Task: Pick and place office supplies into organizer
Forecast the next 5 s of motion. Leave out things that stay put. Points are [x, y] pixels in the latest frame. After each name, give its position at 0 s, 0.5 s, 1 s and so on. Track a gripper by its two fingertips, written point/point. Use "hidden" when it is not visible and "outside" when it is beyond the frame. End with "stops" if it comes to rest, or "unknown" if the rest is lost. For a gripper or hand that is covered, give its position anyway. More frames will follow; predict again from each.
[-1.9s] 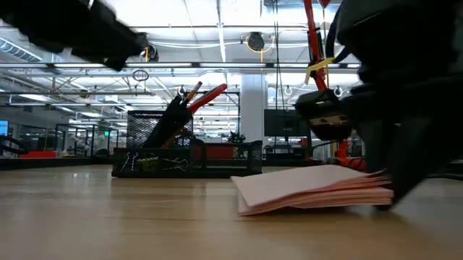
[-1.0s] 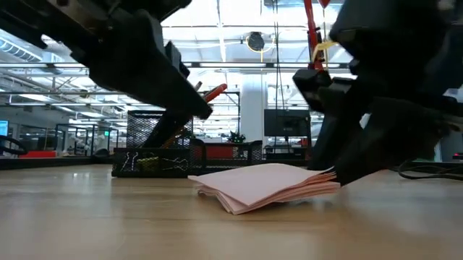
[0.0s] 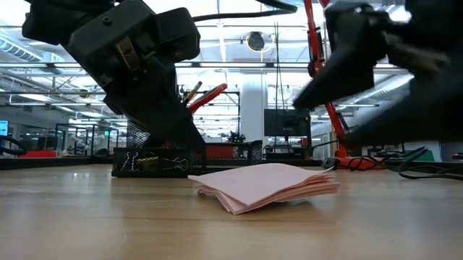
pink sticky note stack: [264, 183] [264, 183] [264, 183] [262, 158] [263, 142] [270, 135] [265, 136] [284, 142] [288, 92] [281, 80] [275, 67]
pink sticky note pad with printed backing: [266, 194] [266, 194] [266, 194] [259, 173] [257, 157] [262, 146] [245, 134] [263, 130] [259, 66] [254, 52] [248, 38]
robot's left gripper: [202, 151]/[202, 150] [209, 161]/[209, 161] [217, 188]/[218, 187] [223, 180]/[223, 179] [226, 177]/[226, 176] [237, 159]/[237, 156] [222, 178]/[222, 177] [208, 194]/[208, 194] [188, 106]/[177, 115] [208, 65]/[186, 86] [218, 71]/[203, 82]
robot's right gripper: [326, 127]/[290, 99] [298, 174]/[271, 129] [309, 200]/[284, 158] [290, 199]/[271, 162] [286, 198]/[269, 161] [272, 196]/[258, 162] [267, 177]/[257, 154] [274, 158]/[267, 146] [264, 102]/[261, 97] [254, 79]/[252, 76] [248, 73]/[247, 71]

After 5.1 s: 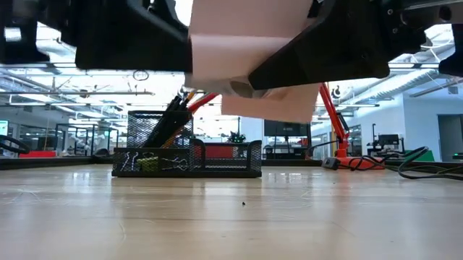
pink sticky note stack: [273, 65] [272, 80] [291, 64] [273, 103] [237, 196] stops
pink sticky note pad with printed backing: [247, 35] [250, 35] [250, 26] [237, 17] [223, 22] [230, 41] [237, 60] [234, 60] [235, 65] [236, 78] [224, 110]
robot's left gripper: [223, 61]/[211, 67] [223, 45]/[222, 45] [231, 46]/[231, 46] [211, 22]/[211, 22] [199, 20]/[199, 20] [200, 58]/[200, 58] [213, 70]/[213, 70] [214, 69]/[214, 69] [193, 45]/[191, 49] outside outside
robot's right gripper: [247, 73]/[245, 71] [250, 74]/[245, 73] [275, 62]/[262, 58] [272, 86]/[265, 81] [264, 97]/[260, 95] [273, 17]/[277, 8] [243, 38]/[248, 30] [236, 57]/[237, 55] [246, 53]/[246, 53] [240, 69]/[240, 68] [227, 106]/[227, 106]

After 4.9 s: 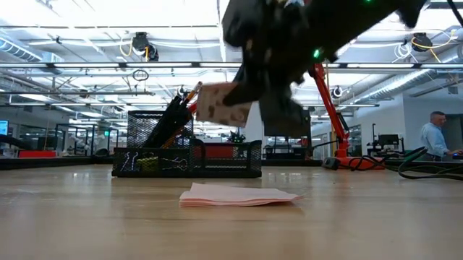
pink sticky note pad with printed backing: [224, 104] [221, 136] [219, 141] [216, 146] [214, 148] [222, 156] [224, 164] [224, 167] [224, 167] [221, 167] [216, 168]
black mesh desk organizer: [184, 149] [184, 149] [182, 149] [181, 149] [179, 149] [179, 149] [179, 149] [179, 149] [179, 149] [176, 149] [171, 149]
robot's right gripper: [228, 97]/[228, 96] [223, 129]/[223, 129] [216, 139]/[216, 139] [221, 140]/[221, 140] [221, 164]/[221, 164] [225, 168]/[224, 164] [229, 157]/[224, 139] [233, 97]/[233, 87] [226, 106]/[226, 106] [229, 123]/[229, 123] [224, 145]/[224, 145]

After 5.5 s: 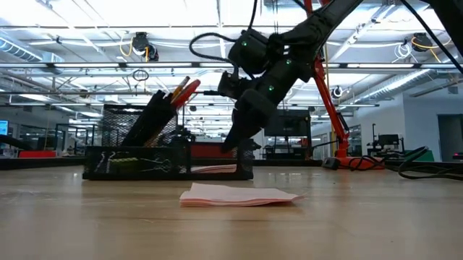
pink sticky note stack: [238, 196] [238, 196] [238, 196] [238, 196] [238, 196] [238, 196] [238, 196] [240, 190] [243, 180] [242, 162] [236, 130]
robot's left gripper: outside outside outside outside outside [140, 123]/[124, 117] [181, 152]/[177, 150] [181, 179]/[181, 180] [171, 202]/[170, 204] [178, 226]/[176, 230] [152, 165]/[136, 167]
robot's right gripper: [223, 147]/[223, 147] [224, 133]/[224, 133] [238, 44]/[237, 44] [279, 53]/[265, 41] [301, 185]/[272, 141] [305, 206]/[275, 163] [339, 225]/[300, 181] [301, 219]/[269, 183] [272, 204]/[248, 169] [257, 191]/[243, 169] [260, 126]/[259, 126]

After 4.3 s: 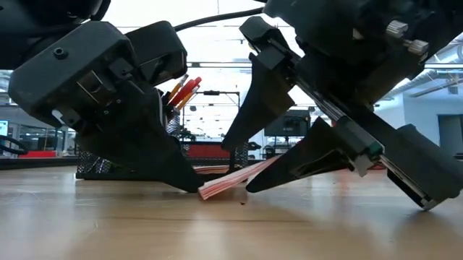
pink sticky note stack: [245, 175] [238, 143] [232, 110] [225, 98] [217, 117] [209, 136] [204, 148] [201, 155] [198, 163] stops
robot's left gripper: [176, 226]/[174, 230] [182, 213]/[179, 218] outside outside outside outside outside outside outside outside outside
robot's right gripper: [260, 197]/[239, 163] [254, 168]/[253, 167] [244, 71]/[244, 70] [221, 88]/[221, 88] [209, 103]/[209, 103] [208, 134]/[208, 134] [200, 141]/[200, 138] [201, 141]/[200, 130] [201, 119]/[200, 108] [186, 68]/[186, 68] outside

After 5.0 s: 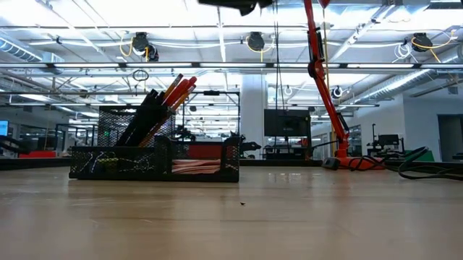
robot's left gripper: outside outside [151, 6]/[151, 6] [124, 12]/[124, 12] [109, 41]/[109, 41] [110, 46]/[110, 46] [106, 61]/[106, 61] [102, 62]/[102, 62] stops
robot's right gripper: outside outside [269, 8]/[269, 8] [315, 23]/[315, 23] [336, 41]/[336, 41] [335, 50]/[335, 50] [339, 66]/[339, 66] [341, 71]/[341, 71] [345, 69]/[345, 69] [342, 65]/[342, 65] [342, 65]/[342, 65]

